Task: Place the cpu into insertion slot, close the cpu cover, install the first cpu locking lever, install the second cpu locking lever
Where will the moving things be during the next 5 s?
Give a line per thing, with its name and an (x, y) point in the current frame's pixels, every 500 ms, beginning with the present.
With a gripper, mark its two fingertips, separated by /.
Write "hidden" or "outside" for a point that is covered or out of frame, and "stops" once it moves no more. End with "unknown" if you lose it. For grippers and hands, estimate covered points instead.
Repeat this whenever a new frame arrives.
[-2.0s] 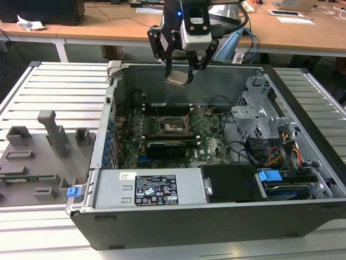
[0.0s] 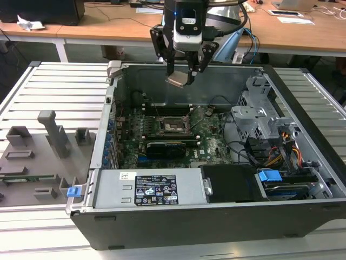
square silver CPU: (178, 79) (178, 79) (178, 79) (178, 80) (178, 81) (178, 81) (178, 82) (178, 82) (178, 84) (178, 85) (177, 87)
gripper: (189, 84)/(172, 78) (189, 85)/(172, 78) (189, 85)/(173, 78) (189, 86)/(173, 78) (188, 87)/(172, 79) (188, 88)/(173, 79) (188, 88)/(173, 80) (188, 90)/(174, 80) (187, 92)/(175, 82) (187, 94)/(175, 83) (186, 95)/(175, 84)

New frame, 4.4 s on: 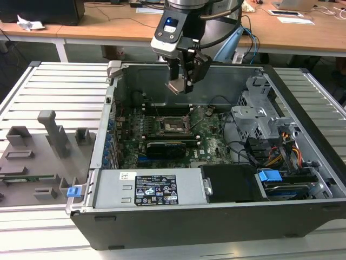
square silver CPU: (178, 85) (178, 86) (177, 88) (177, 89) (177, 91) stops
gripper: (187, 93)/(175, 83) (186, 95)/(175, 84) (186, 96)/(175, 86) (186, 97)/(175, 87) (186, 98)/(175, 88) (186, 99)/(175, 89) stops

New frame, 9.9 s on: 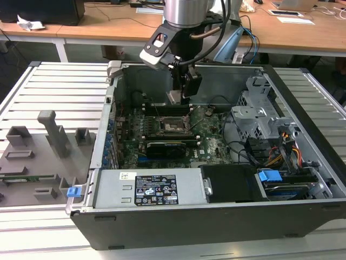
square silver CPU: (176, 97) (176, 97) (176, 98) (176, 98) (176, 99) (176, 99) (176, 100) (176, 100) (176, 101) (175, 103) (175, 106)
gripper: (184, 105)/(178, 93) (184, 105)/(178, 94) (184, 106)/(178, 94) (184, 106)/(177, 94) (184, 107)/(177, 95) (184, 107)/(177, 95) (183, 108)/(177, 96) (183, 108)/(177, 97) (183, 109)/(177, 97) (183, 111)/(177, 99) (182, 113)/(178, 101)

